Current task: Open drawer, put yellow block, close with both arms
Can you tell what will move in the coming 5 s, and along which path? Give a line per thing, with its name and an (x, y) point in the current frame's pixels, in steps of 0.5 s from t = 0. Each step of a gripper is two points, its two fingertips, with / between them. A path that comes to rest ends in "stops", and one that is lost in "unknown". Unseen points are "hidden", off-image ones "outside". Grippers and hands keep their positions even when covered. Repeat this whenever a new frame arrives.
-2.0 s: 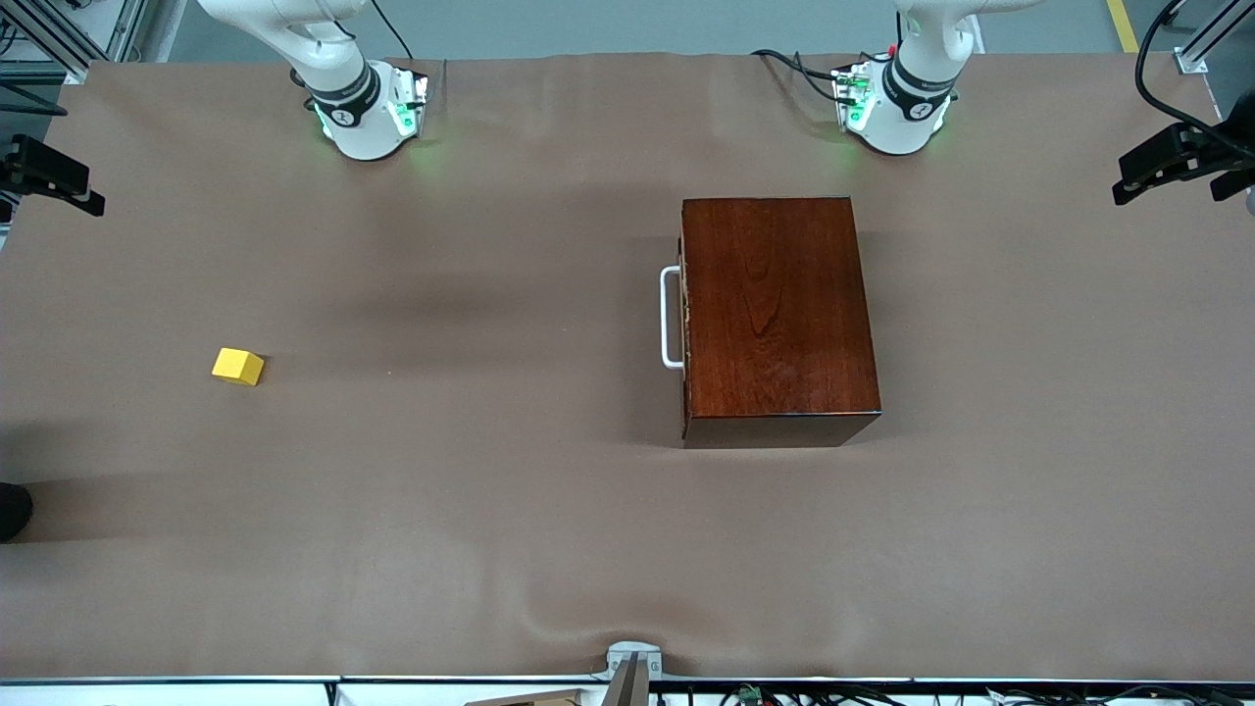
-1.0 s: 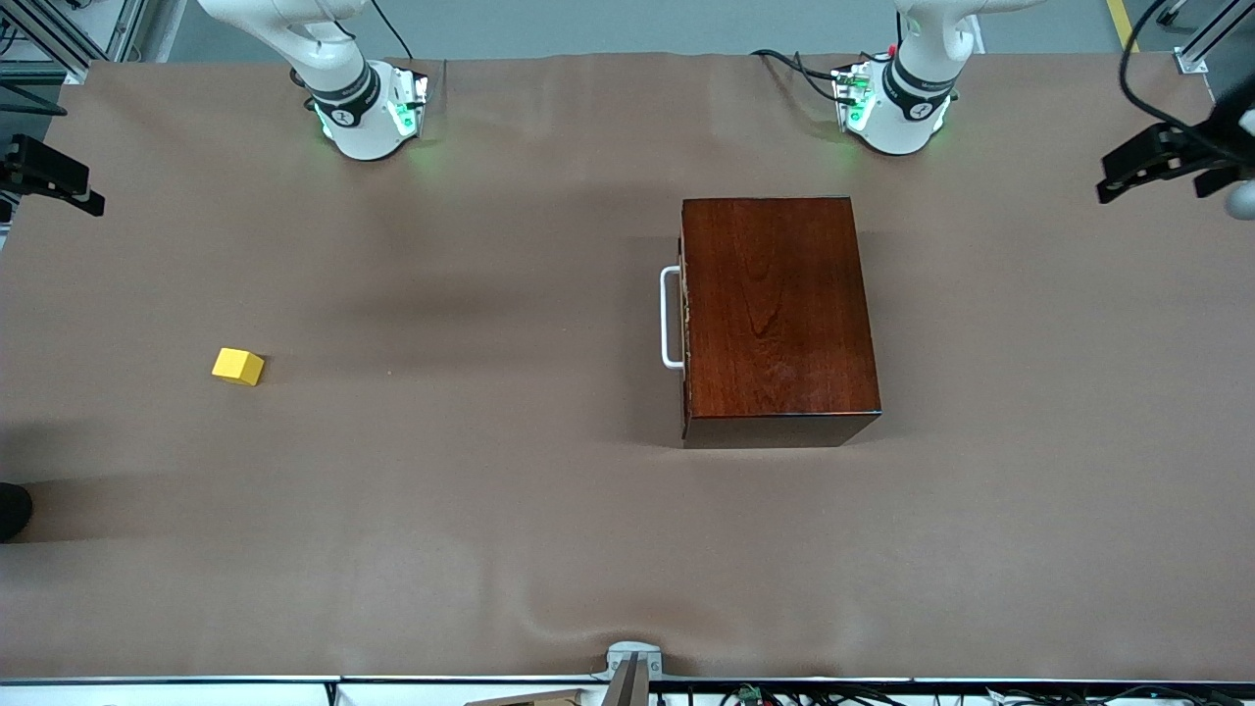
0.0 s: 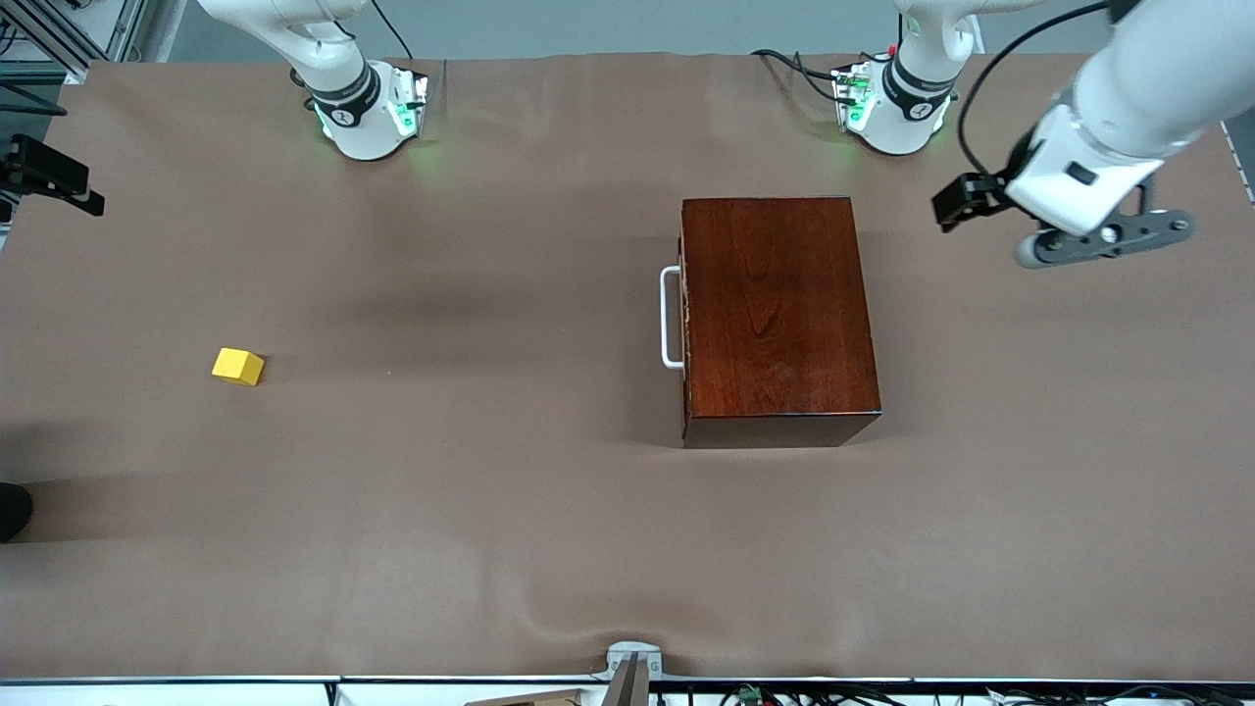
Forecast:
robot's left gripper: (946, 225)/(1027, 211) (854, 220)/(931, 203) (794, 233)/(867, 212) (766, 236)/(837, 214) (750, 240)/(819, 217) (745, 241)/(815, 219) (709, 244)/(776, 221) (624, 265)/(687, 245) (593, 286)/(653, 276) (599, 300)/(657, 297) (602, 304)/(657, 301)

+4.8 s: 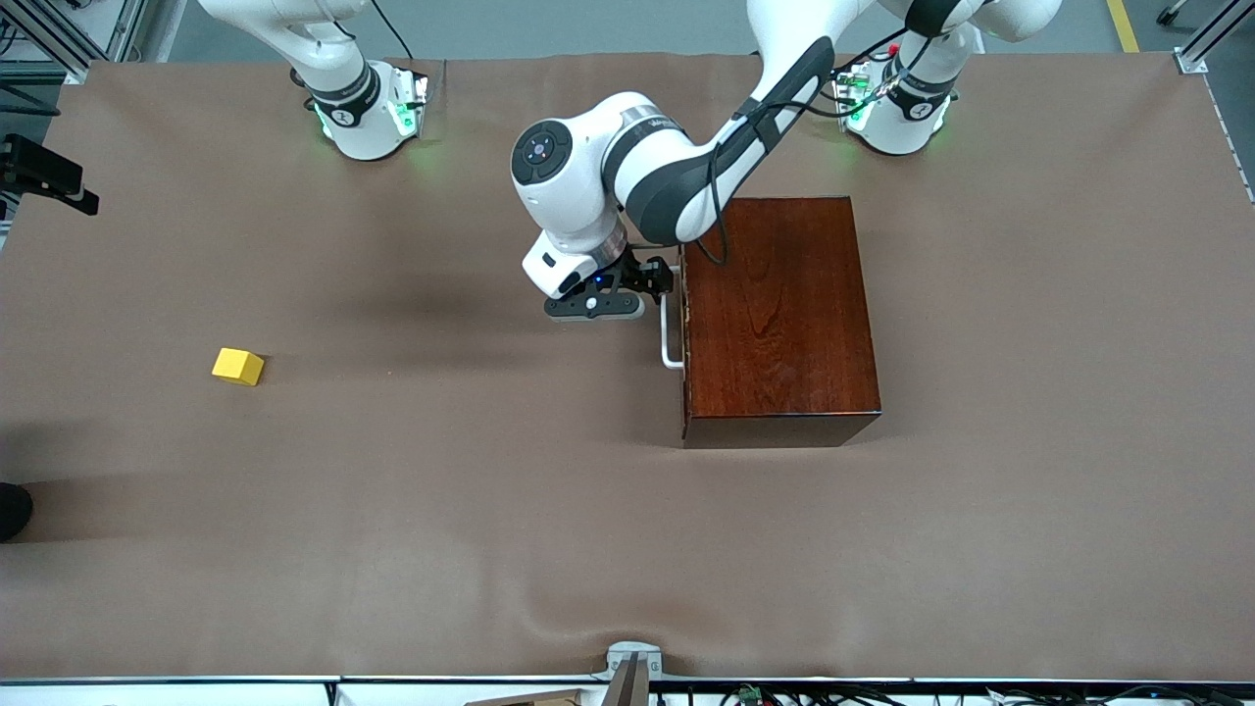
wooden drawer with white handle: (753, 320) (753, 320) (753, 320) (753, 320) (753, 320) (753, 320) (751, 320) (744, 320) (735, 320) (721, 320) (704, 322)
robot's left gripper: (600, 301)/(655, 299) (604, 306)/(657, 304) (606, 307)/(659, 305) (609, 311)/(662, 305) (612, 312)/(664, 306) (613, 313)/(665, 306) (614, 315)/(665, 308) (604, 321)/(656, 311) (593, 322)/(646, 312) (576, 322)/(629, 313) (562, 322)/(616, 313)

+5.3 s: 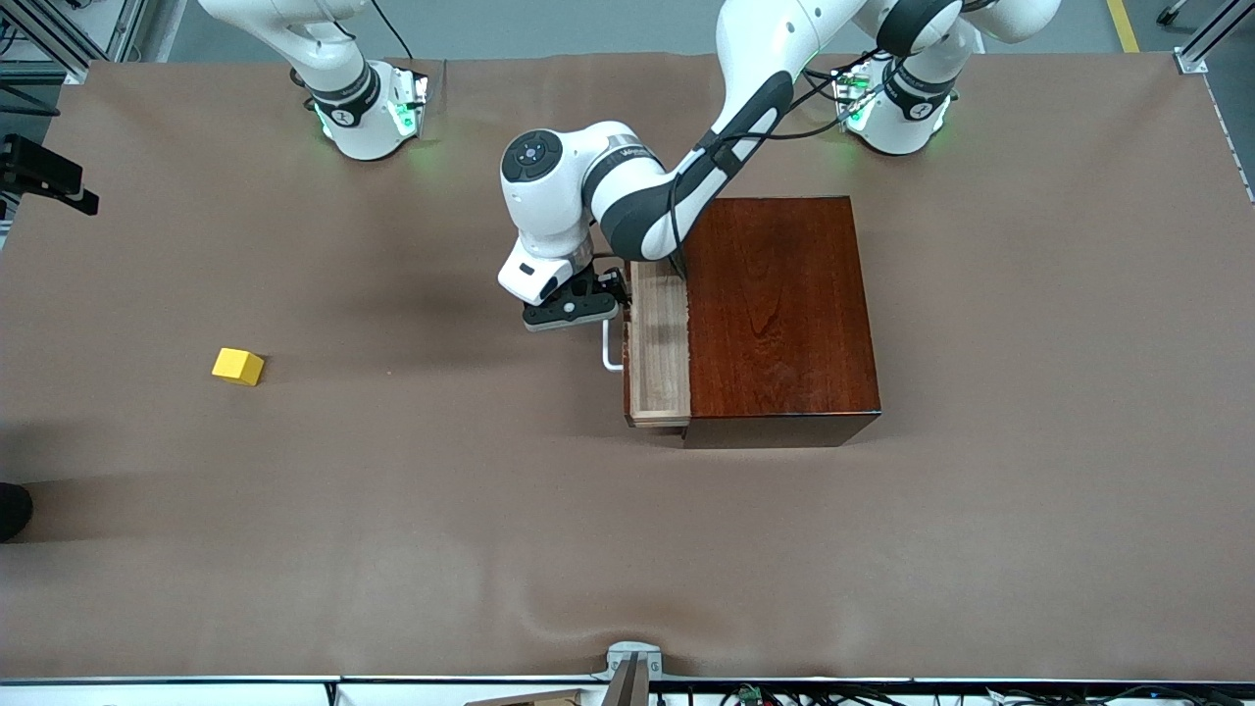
robot's left gripper: (553, 324)/(607, 314) (544, 326)/(598, 316) (541, 326)/(595, 316) (536, 325)/(591, 315) (513, 311)/(571, 303) (625, 258)/(696, 234) (774, 292)/(848, 258) (933, 281)/(1015, 249) (1012, 291)/(1096, 266) (1055, 287)/(1141, 273) (1060, 243)/(1146, 237)
robot's right gripper: (7, 211)/(93, 207) (7, 211)/(93, 207) (2, 206)/(87, 203) (2, 246)/(85, 245) (56, 301)/(130, 302) (88, 340)/(155, 342) (127, 361)/(187, 365) (169, 365)/(223, 369) (181, 369)/(232, 373) (199, 365)/(247, 371) (215, 366)/(243, 369)

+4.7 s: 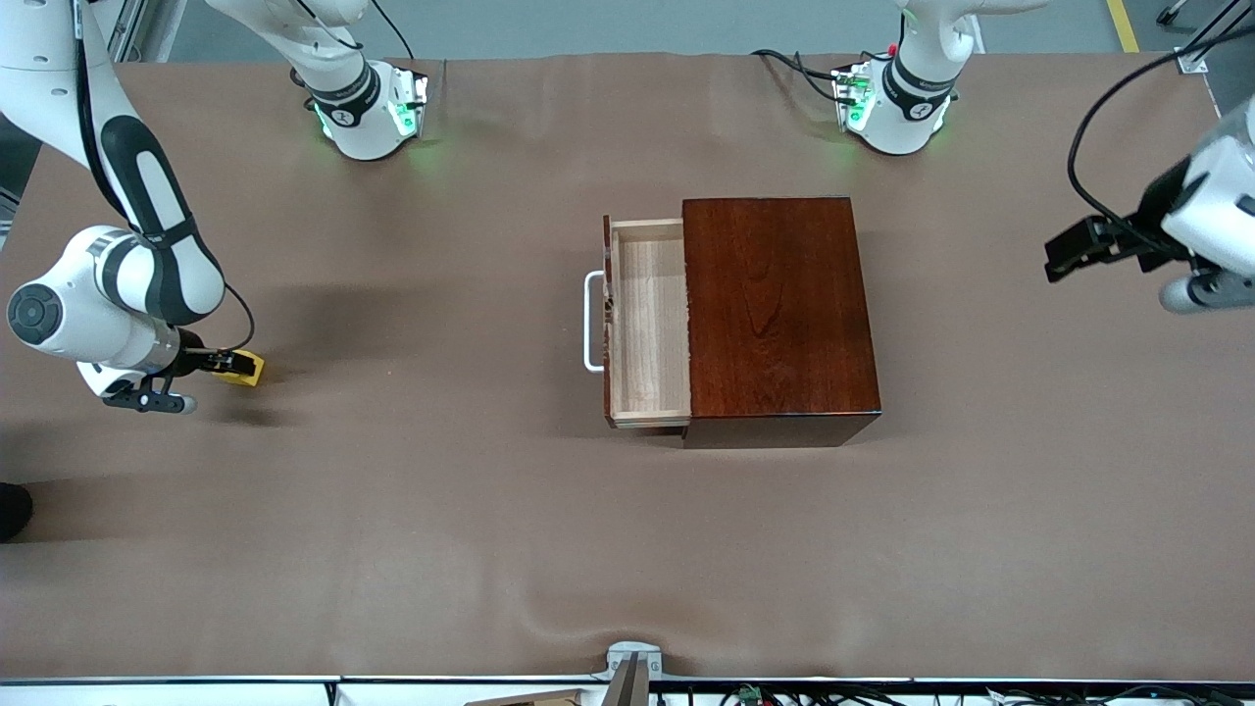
yellow block: (239, 367) (243, 360) (250, 352) (279, 340) (346, 323) (431, 303) (517, 283) (595, 271) (634, 279) (645, 293) (645, 298)
robot's left gripper: (1053, 275)/(1139, 265) (1077, 240)/(1164, 234) (1063, 235)/(1151, 233) (1063, 230)/(1151, 228) (1063, 229)/(1152, 227) (1052, 227)/(1140, 226) (1052, 227)/(1140, 226) (1052, 227)/(1140, 226) (1042, 226)/(1130, 225) stops
robot's right gripper: (206, 365)/(247, 369) (220, 361)/(248, 364) (222, 355)/(250, 358) (250, 338)/(281, 346) (324, 318)/(354, 334) (427, 285)/(453, 310) (503, 265)/(522, 295) (585, 260)/(598, 292) (624, 271)/(634, 302) (634, 285)/(643, 315) (634, 291)/(643, 321)

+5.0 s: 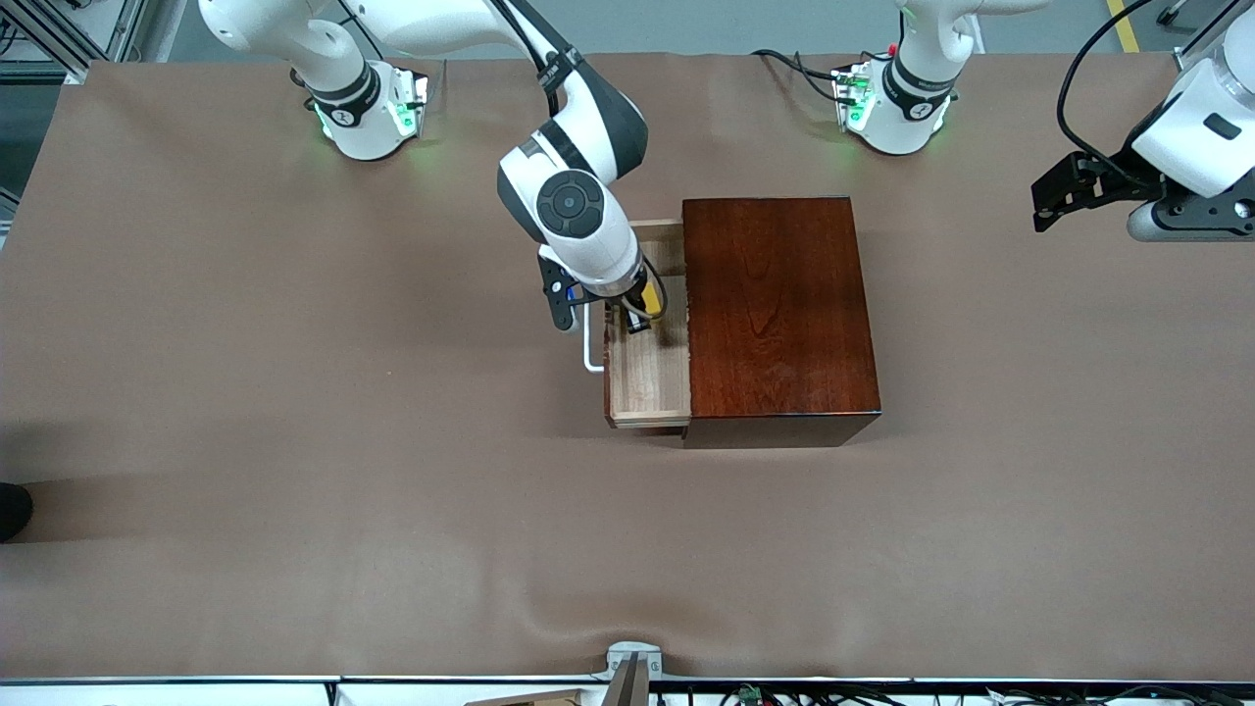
robot's left gripper: (1040, 225)/(1129, 225) (1040, 225)/(1128, 225) (1040, 225)/(1129, 225) (1023, 222)/(1112, 225) (878, 246)/(958, 242) (688, 275)/(755, 255) (624, 292)/(682, 266) (605, 297)/(663, 268) (575, 301)/(629, 272) (525, 305)/(573, 273) (514, 324)/(553, 287)
robot's right gripper: (633, 291)/(643, 321) (640, 279)/(653, 324) (639, 263)/(657, 318) (589, 270)/(605, 332) (524, 263)/(552, 325) (423, 237)/(464, 296) (306, 215)/(359, 265) (215, 190)/(287, 223) (149, 198)/(226, 215) (106, 203)/(187, 212) (82, 204)/(163, 209)

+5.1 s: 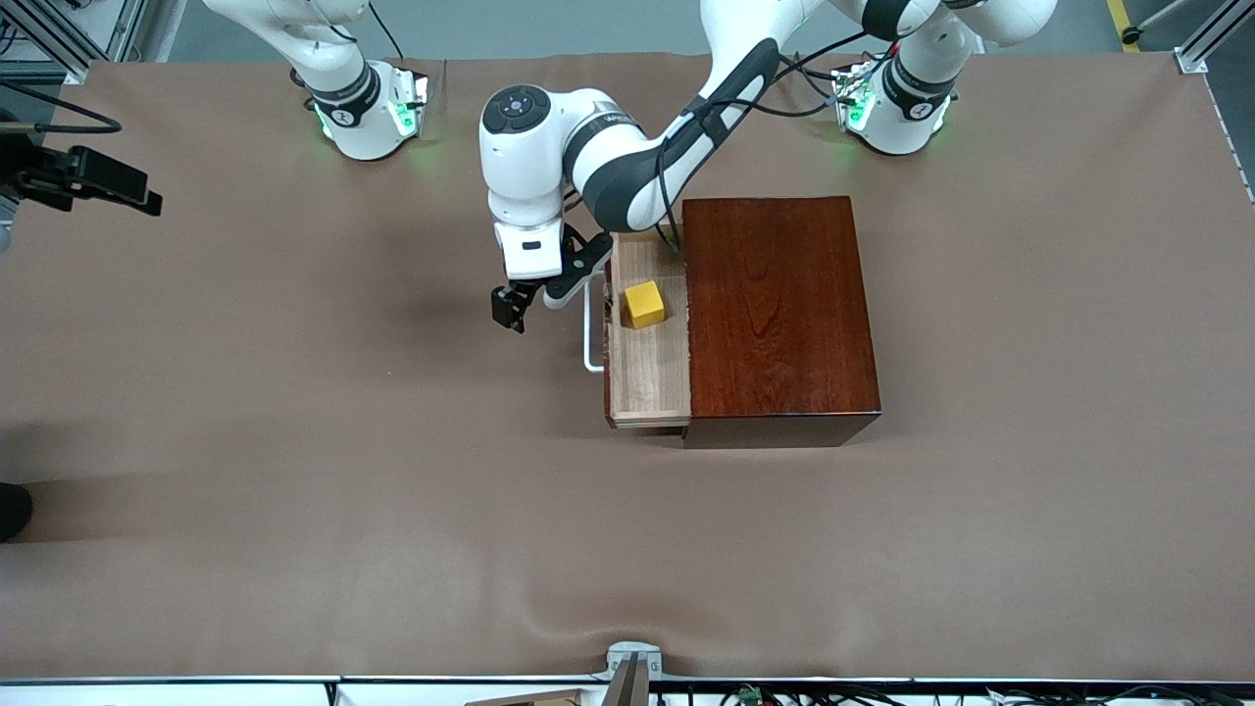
yellow block: (643, 304) (643, 304) (643, 304) (651, 303) (670, 302) hidden hidden hidden hidden hidden hidden
wooden drawer with white handle: (678, 322) (678, 322) (678, 322) (685, 322) (704, 322) (727, 321) (748, 320) stops
robot's left gripper: (517, 328)/(554, 291) (528, 337)/(558, 297) (542, 341)/(571, 300) (556, 341)/(583, 298) (582, 342)/(606, 296) (608, 341)/(629, 293) (633, 342)/(651, 293) (642, 343)/(658, 293) (607, 338)/(629, 288) (658, 308)/(696, 252) (826, 293)/(884, 241)
robot's right gripper: (75, 202)/(157, 206) (57, 204)/(139, 203) (42, 196)/(127, 192) (46, 185)/(133, 180) (22, 185)/(112, 184) (34, 191)/(123, 190) (44, 213)/(131, 212) stops

